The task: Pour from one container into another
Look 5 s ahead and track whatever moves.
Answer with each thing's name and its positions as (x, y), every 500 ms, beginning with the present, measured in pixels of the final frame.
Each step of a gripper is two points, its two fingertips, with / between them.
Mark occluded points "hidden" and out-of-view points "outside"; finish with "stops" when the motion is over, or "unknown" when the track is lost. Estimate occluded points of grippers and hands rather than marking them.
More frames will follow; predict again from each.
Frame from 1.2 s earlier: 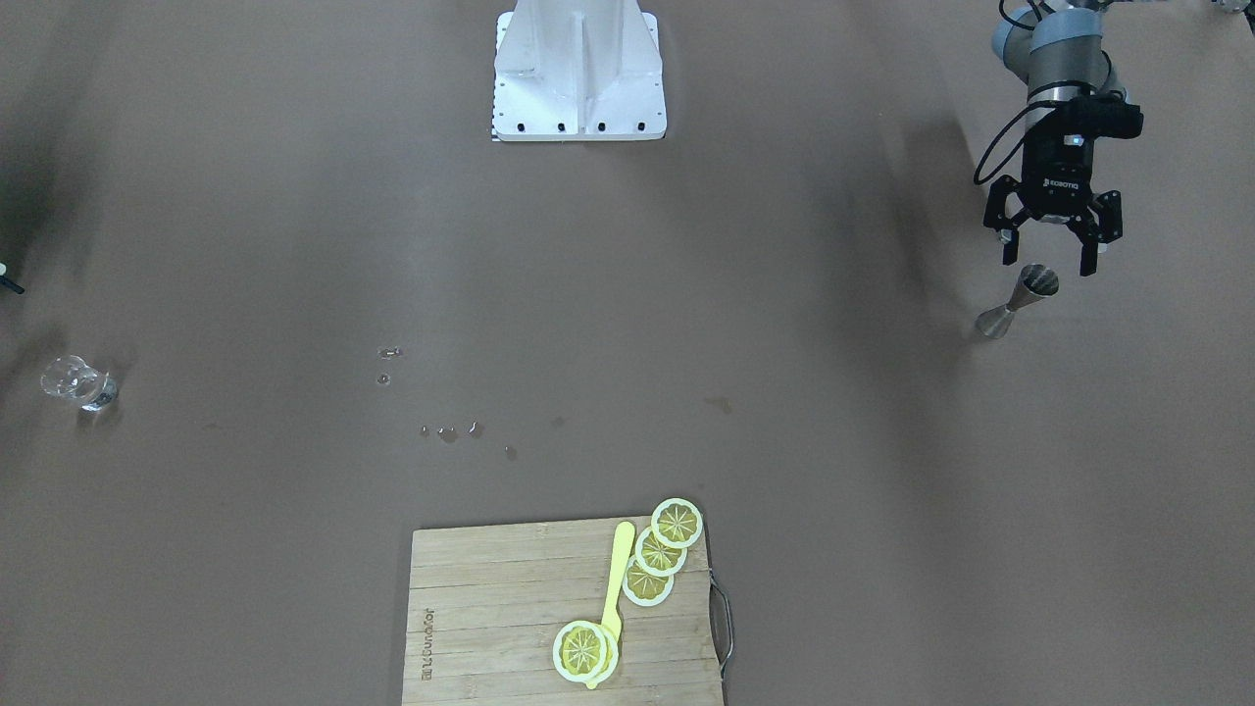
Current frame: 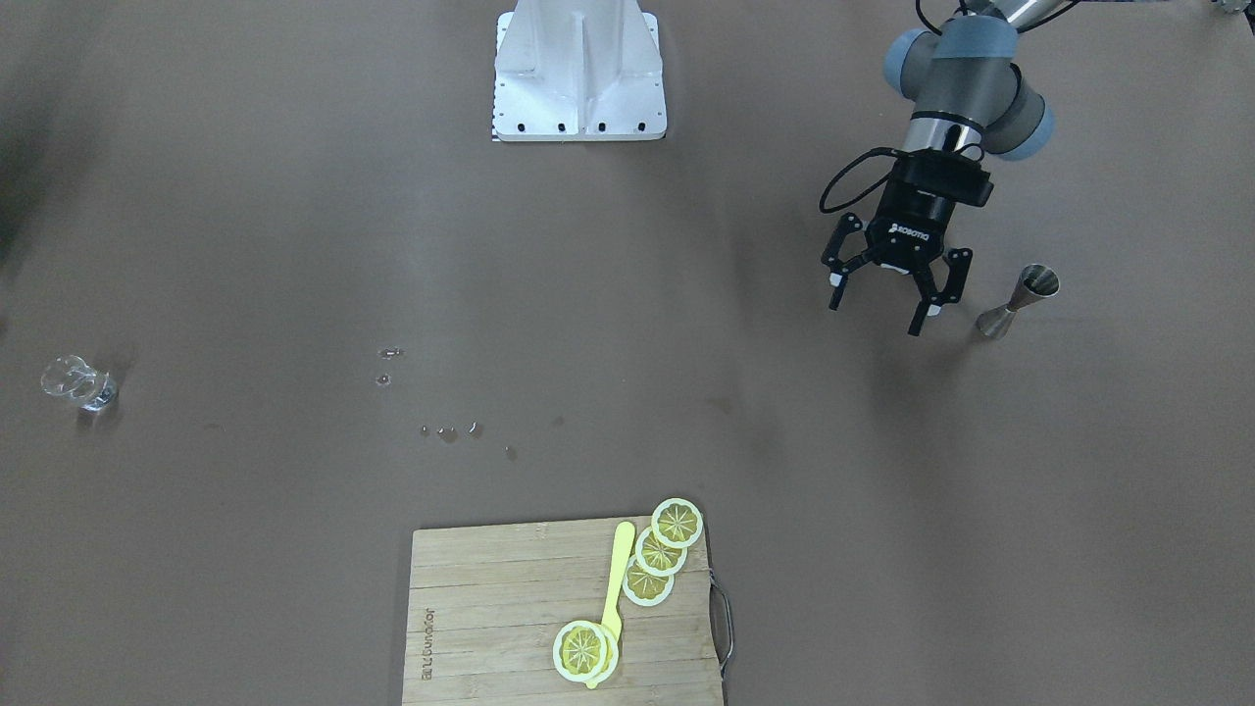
robot's left gripper: (908, 338)/(833, 314) (793, 402)/(719, 373) (785, 458)/(706, 430) (923, 488)/(833, 456) (1244, 517)/(1124, 471) outside outside outside outside outside outside

